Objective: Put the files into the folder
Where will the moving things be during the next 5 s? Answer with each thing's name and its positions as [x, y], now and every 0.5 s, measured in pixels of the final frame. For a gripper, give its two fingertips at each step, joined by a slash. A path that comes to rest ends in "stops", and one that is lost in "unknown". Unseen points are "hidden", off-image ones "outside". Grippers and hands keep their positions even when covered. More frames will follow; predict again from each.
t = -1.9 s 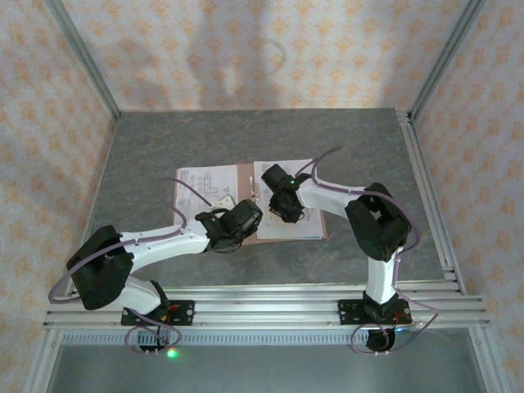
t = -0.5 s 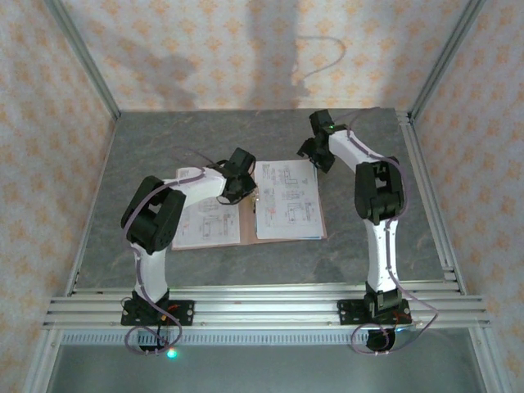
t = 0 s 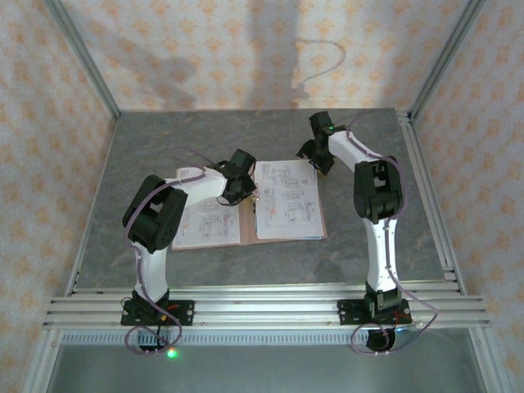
robot's left gripper: [245, 193]/[245, 193] [246, 194]/[246, 194] [245, 194]/[245, 194] [249, 209]/[252, 208] [248, 225]/[249, 225] [248, 225]/[249, 225] [247, 222]/[248, 222] [228, 222]/[228, 222] [208, 233]/[208, 233] stops
robot's right gripper: [303, 159]/[318, 170] [299, 159]/[314, 170] [299, 158]/[315, 168] [301, 161]/[314, 171] [282, 186]/[293, 195] [280, 189]/[290, 199] [279, 189]/[290, 199] [273, 179]/[285, 190] [251, 164]/[252, 164] [250, 171]/[251, 172] [248, 174]/[249, 175]

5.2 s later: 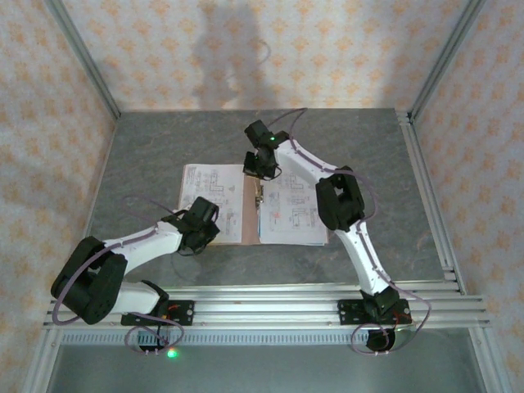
pinkish-brown folder: [253, 205] [253, 205] [259, 201] [265, 198] [270, 195] stops
stack of printed drawings: [292, 205] [292, 205] [297, 196] [303, 188] [308, 182] stops
robot's left gripper: [209, 234]/[209, 234] [208, 234]/[208, 234] [208, 234]/[208, 234] [237, 237]/[237, 237] [251, 237]/[251, 237] stops
robot's right gripper: [250, 176]/[251, 176] [250, 179]/[253, 180] [253, 192]/[258, 194] [280, 190]/[287, 197] [281, 180]/[286, 189] [281, 184]/[284, 191] [281, 187]/[283, 190] [281, 188]/[282, 189] [285, 197]/[285, 197] [287, 199]/[287, 199] [289, 201]/[289, 201]

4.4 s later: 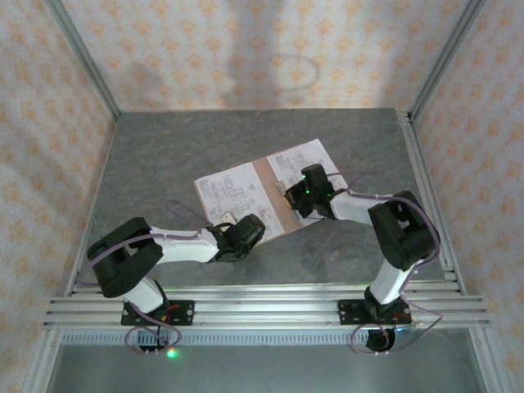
stack of printed drawings: [309, 183] [309, 183] [309, 183] [309, 183] [308, 182] [311, 183] [308, 193] [306, 197] stops
robot's left gripper: [251, 237]/[251, 237] [251, 237]/[251, 237] [251, 237]/[251, 237] [250, 237]/[250, 237] [250, 237]/[250, 237] [250, 237]/[250, 237] [232, 233]/[232, 233] [214, 231]/[221, 226] [188, 235]/[198, 226] [186, 240]/[199, 232] [189, 234]/[201, 226]
robot's right gripper: [287, 199]/[287, 199] [289, 200]/[289, 200] [289, 201]/[289, 201] [290, 203]/[290, 203] [288, 203]/[289, 203] [286, 190]/[294, 198] [277, 217]/[278, 218] [270, 218]/[271, 218] stops

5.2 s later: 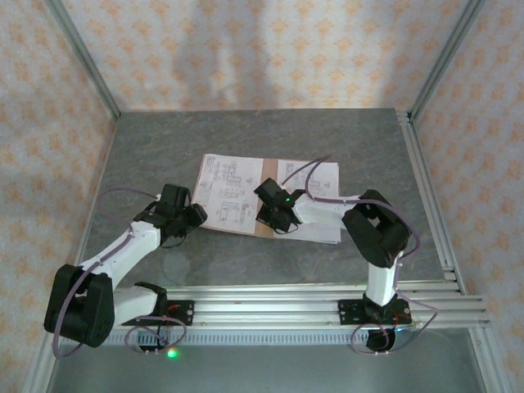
pinkish-brown folder: [267, 198] [268, 197] [269, 196] [244, 194] [226, 192] [251, 194] [256, 198] stops
stack of printed drawings: [308, 201] [309, 205] [309, 205] [281, 208] [245, 208] [264, 202] [259, 199] [260, 203] stops
robot's left gripper: [191, 223]/[202, 216] [199, 213]/[203, 209] [205, 208]/[205, 208] [184, 211]/[184, 211] [173, 194]/[173, 194] [244, 207]/[244, 207] [272, 223]/[295, 235] [204, 185]/[236, 178] [133, 211]/[164, 202] [142, 196]/[171, 188] [150, 187]/[178, 180]
robot's right gripper: [268, 221]/[268, 221] [268, 220]/[268, 220] [266, 220]/[267, 220] [248, 198]/[259, 203] [289, 207]/[298, 212] [295, 213]/[303, 218] [316, 204]/[332, 215] [358, 180]/[385, 198] [371, 197]/[400, 211] [366, 181]/[393, 192] [363, 178]/[390, 188]

